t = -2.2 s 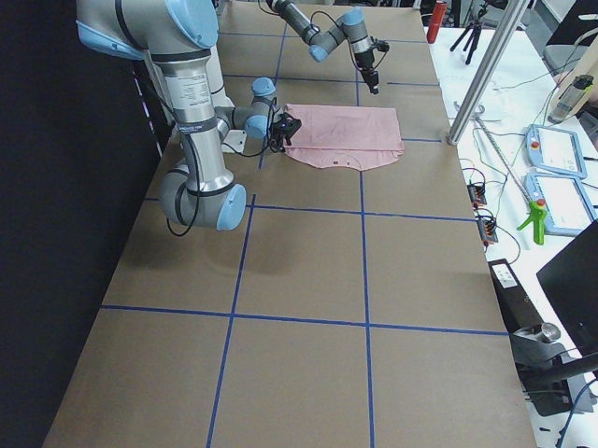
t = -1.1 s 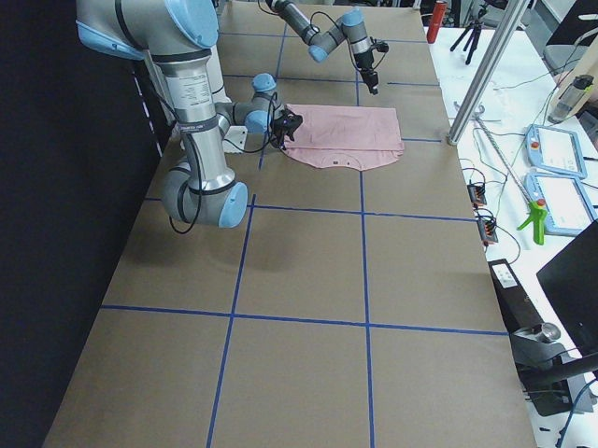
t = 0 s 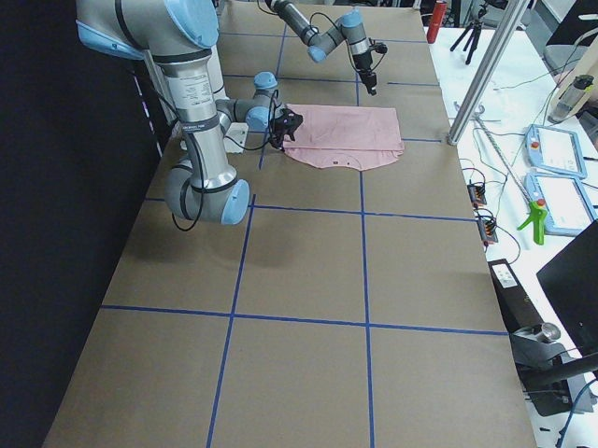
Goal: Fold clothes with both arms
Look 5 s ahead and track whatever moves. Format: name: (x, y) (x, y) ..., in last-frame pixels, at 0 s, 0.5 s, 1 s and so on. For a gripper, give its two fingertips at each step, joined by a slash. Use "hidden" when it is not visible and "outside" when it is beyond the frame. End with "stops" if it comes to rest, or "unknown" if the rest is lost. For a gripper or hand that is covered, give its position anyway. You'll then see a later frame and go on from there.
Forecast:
robot's left gripper: (371, 96)/(374, 98) (371, 96)/(374, 97) (370, 96)/(374, 98) (368, 96)/(371, 97) (333, 93)/(337, 94) (299, 97)/(304, 99) (288, 104)/(293, 107) stops
robot's right gripper: (293, 143)/(283, 153) (292, 145)/(285, 152) (289, 148)/(288, 148) (289, 144)/(288, 145) (288, 141)/(288, 141) stops

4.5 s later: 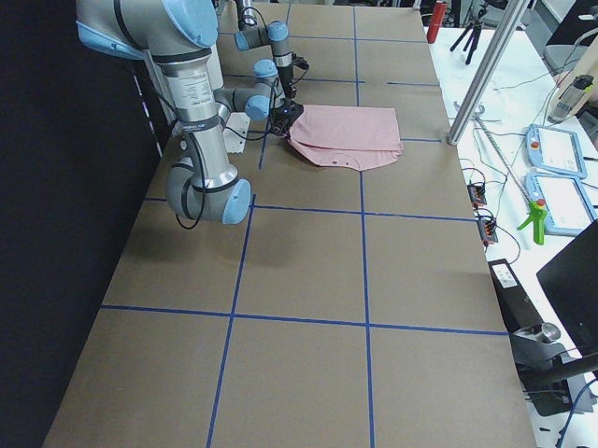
pink shirt: (344, 134) (337, 136) (330, 137) (334, 138) (339, 139) (343, 140) stops
robot's left gripper: (289, 105)/(292, 107) (289, 105)/(290, 105) (284, 90)/(284, 90) (324, 85)/(324, 85) (349, 88)/(349, 88) (356, 98)/(356, 98) (376, 97)/(378, 99) (378, 84)/(382, 91) (386, 45)/(383, 54) outside/(376, 7) outside
robot's right gripper: (288, 138)/(288, 139) (289, 138)/(288, 139) (278, 127)/(277, 127) (309, 117)/(308, 117) (344, 123)/(344, 124) (354, 131)/(354, 131) (391, 148)/(387, 153) (407, 152)/(399, 170) (415, 195)/(413, 219) (414, 243)/(419, 272) (381, 266)/(384, 297)

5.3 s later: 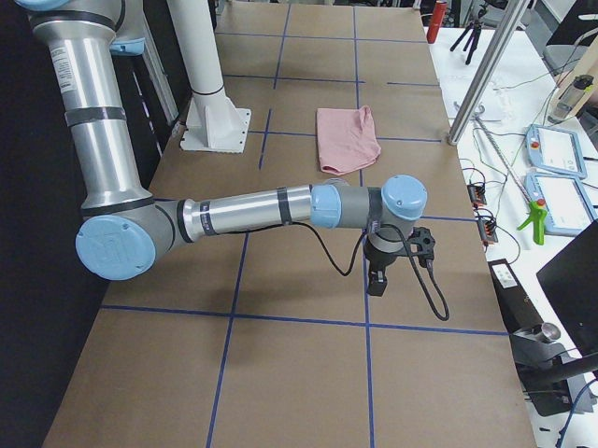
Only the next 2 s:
robot's right gripper: (370, 261)/(372, 292) (355, 263)/(357, 295) (351, 266)/(352, 298) (351, 264)/(353, 296) (352, 261)/(355, 293)

